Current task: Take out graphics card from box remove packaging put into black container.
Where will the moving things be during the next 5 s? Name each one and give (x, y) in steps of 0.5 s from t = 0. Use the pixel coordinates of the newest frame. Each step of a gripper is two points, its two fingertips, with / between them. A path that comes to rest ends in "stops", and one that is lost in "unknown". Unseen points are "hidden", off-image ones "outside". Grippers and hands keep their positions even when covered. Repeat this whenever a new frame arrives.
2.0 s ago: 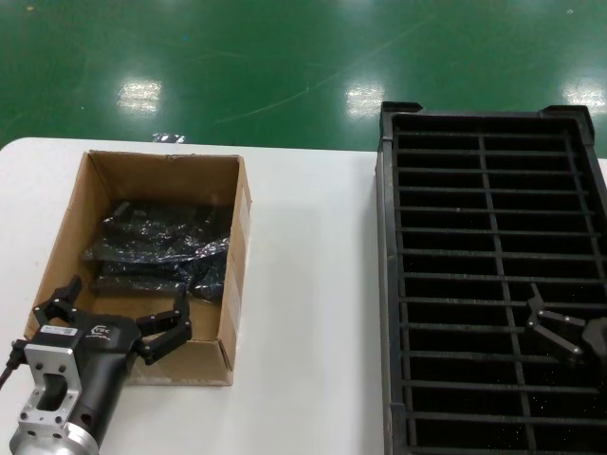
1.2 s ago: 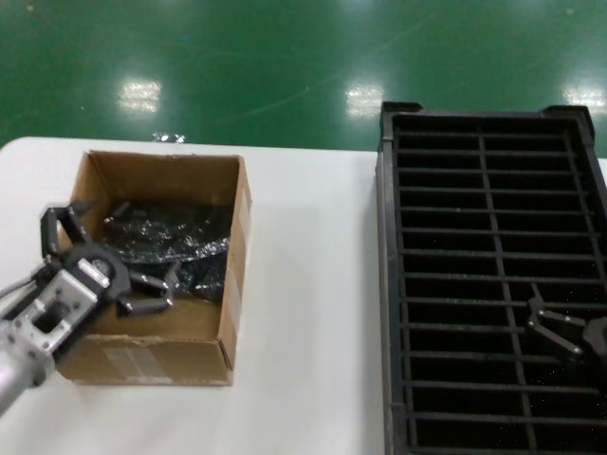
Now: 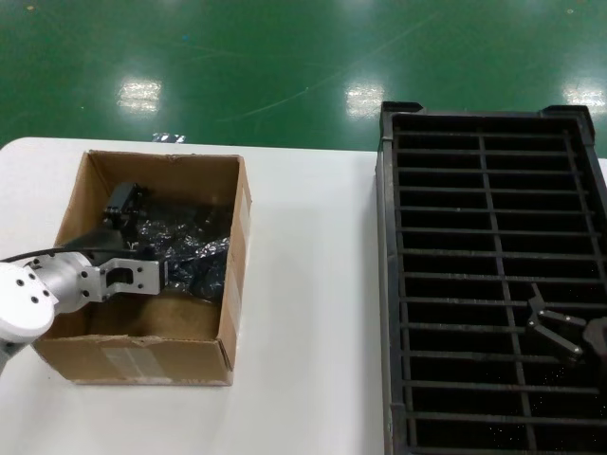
grey anti-static bag: (159, 233) (159, 233) (160, 231) (158, 220) (154, 199) (153, 181) (195, 202) (237, 246) (216, 236) stops
graphics card with metal bracket: (157, 231) (157, 231) (158, 230) (156, 221) (151, 202) (148, 182) (191, 200) (235, 244) (214, 233) stops
robot's left gripper: (150, 193)/(153, 265) (157, 197)/(157, 253) (162, 209)/(162, 237) (154, 209)/(154, 218) (128, 163)/(128, 168) (99, 118)/(100, 124) (177, 175)/(179, 181) (217, 219)/(219, 224) (201, 210)/(202, 215) stops
robot's right gripper: (527, 290)/outside (527, 290)/outside (527, 290)/outside (527, 290)/outside (527, 290)/outside (527, 290)/outside (527, 290)/outside (527, 290)/outside (527, 290)/outside (527, 290)/outside (486, 267)/(591, 256)

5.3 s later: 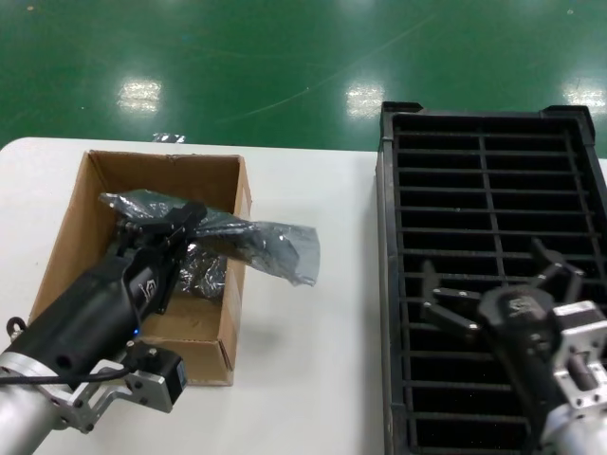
robot's right gripper: (422, 268)/(521, 245) (392, 264)/(481, 230) (371, 261)/(436, 228) (345, 270)/(370, 250) (317, 294)/(325, 285) (303, 289)/(307, 285) (302, 271)/(306, 267) (286, 266)/(290, 262) (265, 273)/(269, 269) (263, 253)/(266, 249) (247, 269)/(250, 265)

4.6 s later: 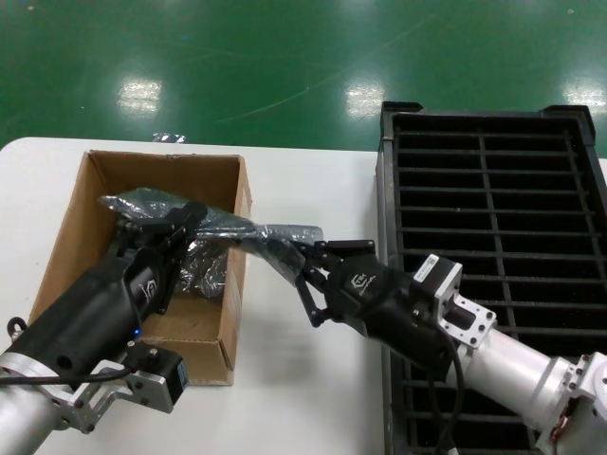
grey anti-static bag: (216, 230) (214, 242) (215, 235) (215, 227) (216, 239) (213, 233) (221, 221) (243, 239) (237, 242) (219, 237) (230, 239)
graphics card with metal bracket: (213, 227) (211, 236) (210, 231) (210, 227) (209, 230) (208, 227) (215, 217) (238, 233) (231, 238) (208, 234) (221, 238)
robot's right gripper: (263, 250)/(266, 246) (243, 273)/(246, 269) (247, 263)/(253, 256) (246, 252)/(264, 233) (226, 262)/(256, 230) (227, 246)/(247, 227) (246, 242)/(255, 232) (265, 258)/(274, 248) (241, 269)/(250, 259) (206, 262)/(214, 250) (227, 257)/(235, 245)

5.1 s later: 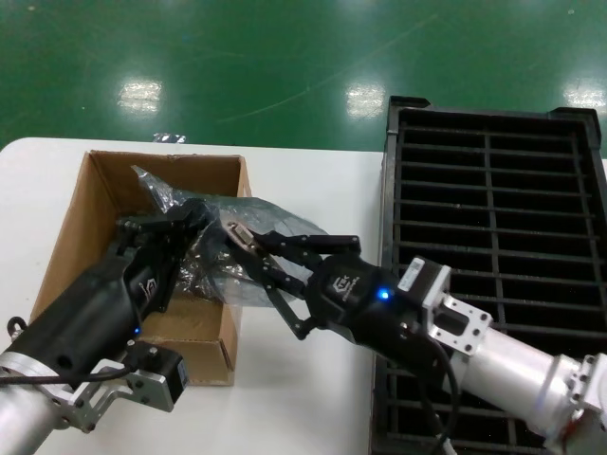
grey anti-static bag: (232, 239) (243, 245) (246, 255) (242, 249) (239, 245) (244, 246) (251, 241) (282, 239) (285, 211) (281, 237) (283, 230)
graphics card with metal bracket: (224, 239) (246, 246) (250, 265) (245, 258) (244, 253) (266, 257) (303, 256) (377, 258) (432, 230) (536, 235) (526, 232)
robot's right gripper: (233, 257)/(242, 246) (260, 267)/(269, 256) (260, 289)/(268, 277) (243, 271)/(252, 260) (250, 269)/(259, 257) (281, 275)/(289, 263) (318, 275)/(327, 262) (400, 278)/(409, 265) (463, 259)/(474, 246) (556, 262)/(568, 250) (544, 259)/(556, 247)

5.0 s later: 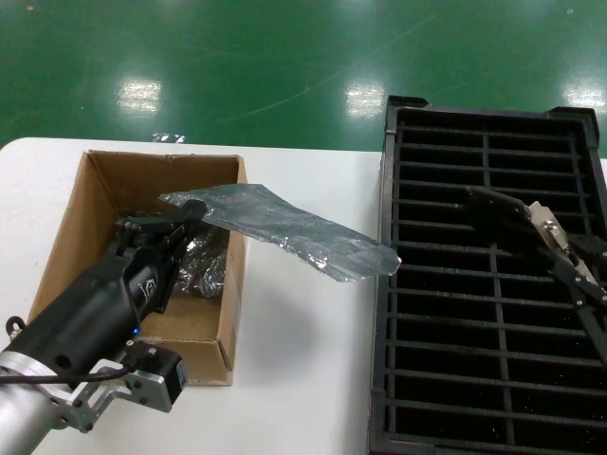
graphics card with metal bracket: (526, 232) (500, 240) (511, 314) (480, 338) (462, 348) (465, 352) (465, 350) (467, 348) (467, 349) (464, 353) (460, 359)
robot's right gripper: (544, 259)/(556, 247) (512, 264)/(522, 250) (521, 330)/(523, 314) (479, 351)/(480, 335) (472, 356)/(474, 342) (477, 366)/(479, 351) (474, 359)/(475, 345) (477, 352)/(478, 338) (477, 359)/(478, 345) (472, 358)/(472, 345) (469, 372)/(469, 359)

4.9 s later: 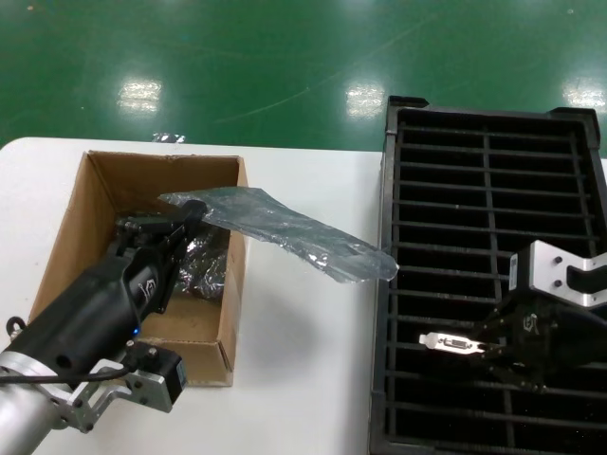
grey anti-static bag: (282, 232) (282, 232) (283, 233) (289, 236) (317, 229) (334, 239) (285, 295) (292, 303) (299, 310) stops
graphics card with metal bracket: (461, 356) (458, 366) stops
open cardboard box: (144, 267) (144, 267) (144, 267) (144, 267) (144, 267) (144, 267) (144, 267) (137, 254) (131, 245) stops
dark bagged graphics card: (162, 255) (162, 255) (162, 255) (162, 255) (162, 255) (162, 255) (162, 255) (155, 244) (150, 235) stops
robot's left gripper: (200, 209)/(201, 214) (200, 209)/(201, 214) (200, 209)/(201, 214) (200, 209)/(201, 214) (232, 222)/(234, 227) (262, 294)/(267, 298) (255, 359)/(259, 361) (256, 335)/(267, 338) (239, 286)/(270, 302) (196, 154)/(258, 220) (184, 151)/(271, 230)
robot's right gripper: (470, 369)/(471, 356) (463, 380)/(464, 366) (463, 383)/(463, 352) (463, 362)/(468, 303) (470, 380)/(477, 284) (472, 385)/(480, 278) (473, 386)/(481, 277) (473, 386)/(481, 277) (473, 386)/(481, 277) (471, 386)/(479, 277) (405, 369)/(425, 261)

